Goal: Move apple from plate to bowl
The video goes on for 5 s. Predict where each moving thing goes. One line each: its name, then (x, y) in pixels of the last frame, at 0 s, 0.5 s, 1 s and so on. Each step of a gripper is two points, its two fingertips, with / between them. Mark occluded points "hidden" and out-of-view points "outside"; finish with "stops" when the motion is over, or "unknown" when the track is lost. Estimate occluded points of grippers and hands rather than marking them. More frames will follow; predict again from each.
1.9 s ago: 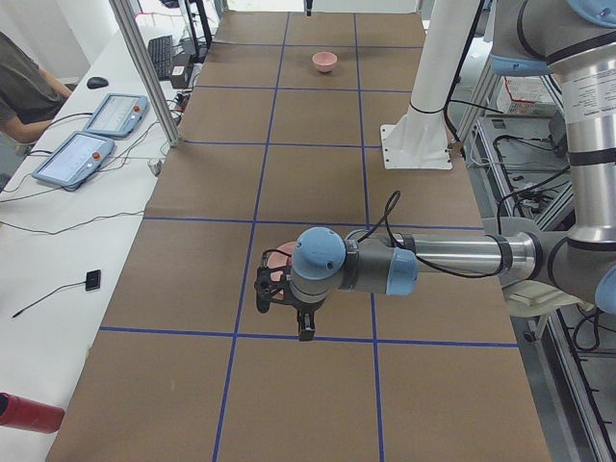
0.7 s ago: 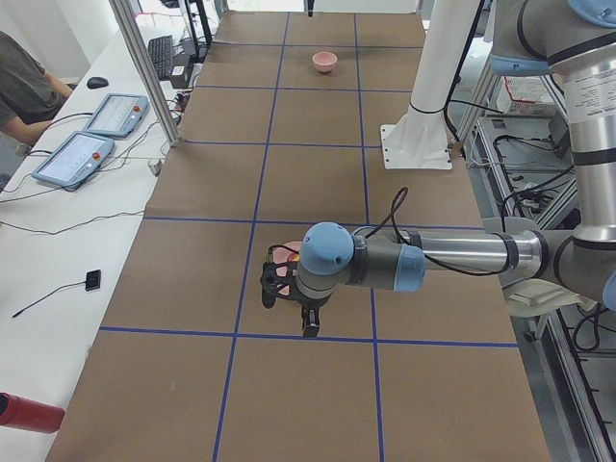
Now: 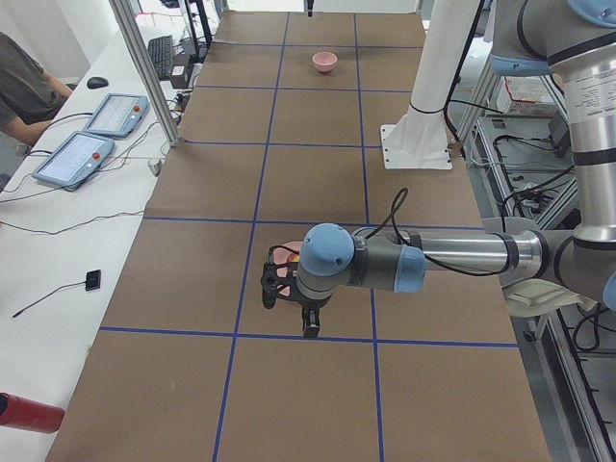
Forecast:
small pink bowl: (324, 63) (324, 63) (324, 63) (324, 63) (324, 63) (324, 63) (320, 67) (306, 79) (294, 91) (288, 106) (283, 121)
robot's left gripper: (306, 329)/(305, 292) (306, 329)/(305, 292) (305, 327)/(305, 290) (305, 327)/(305, 290) (305, 326)/(305, 289) (304, 325)/(304, 288) (304, 325)/(304, 288) (304, 325)/(304, 288) (297, 312)/(296, 276) (286, 294)/(286, 260) (282, 284)/(283, 251)
robot's right gripper: (311, 19)/(311, 11) (311, 21)/(311, 14) (313, 32)/(313, 25) (319, 49)/(318, 42) (325, 59)/(323, 52) (325, 62)/(324, 58) (324, 60)/(324, 60) (312, 67)/(312, 67) (295, 89)/(295, 89) (283, 112)/(283, 112) (282, 127)/(282, 126)

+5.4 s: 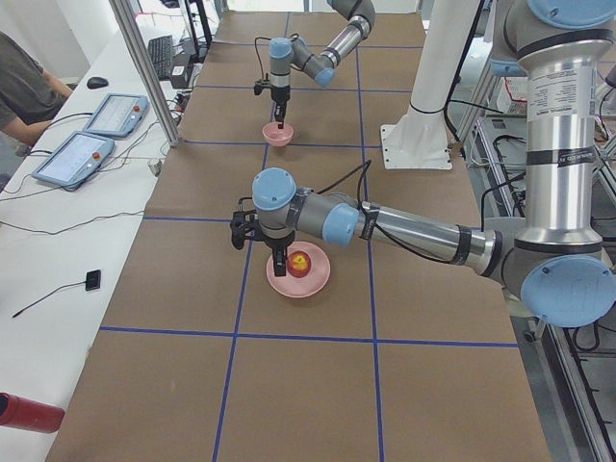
red and yellow apple: (299, 264) (299, 264) (299, 264) (299, 264) (299, 264) (299, 262) (301, 250) (302, 238) (292, 181) (283, 125) (280, 127)
robot's left gripper: (281, 272)/(281, 241) (285, 267)/(285, 240) (291, 267)/(291, 242) (296, 273)/(296, 249) (297, 276)/(297, 252) (296, 274)/(295, 251) (297, 273)/(297, 254) (300, 251)/(299, 232) (286, 176)/(283, 158) (283, 134)/(279, 119) (275, 126)/(272, 114)
robot's right gripper: (281, 130)/(281, 130) (279, 128)/(282, 122) (281, 99)/(287, 92) (285, 93)/(290, 87) (287, 79)/(292, 73) (294, 52)/(298, 46) (297, 39)/(300, 33) (297, 35)/(300, 30) (300, 29)/(303, 24) (304, 23)/(306, 18) (306, 23)/(308, 17)

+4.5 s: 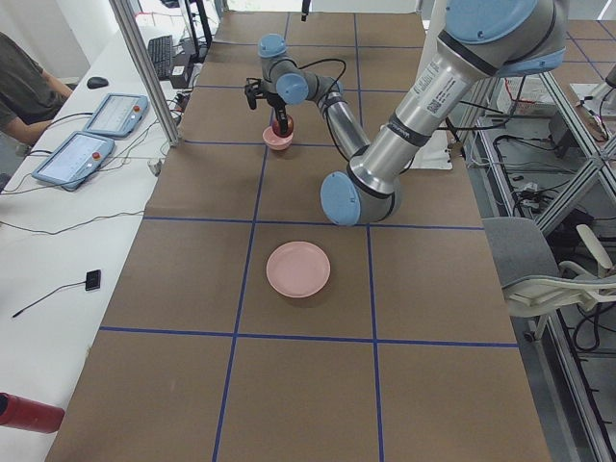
robot's left gripper: (284, 136)/(279, 121) (275, 126)/(272, 113) (279, 137)/(277, 126) (280, 141)/(278, 128) (276, 133)/(273, 117) (278, 162)/(280, 143) (266, 222)/(275, 199) (268, 289)/(281, 261) (270, 318)/(285, 288) (269, 315)/(284, 285) (271, 308)/(286, 279)

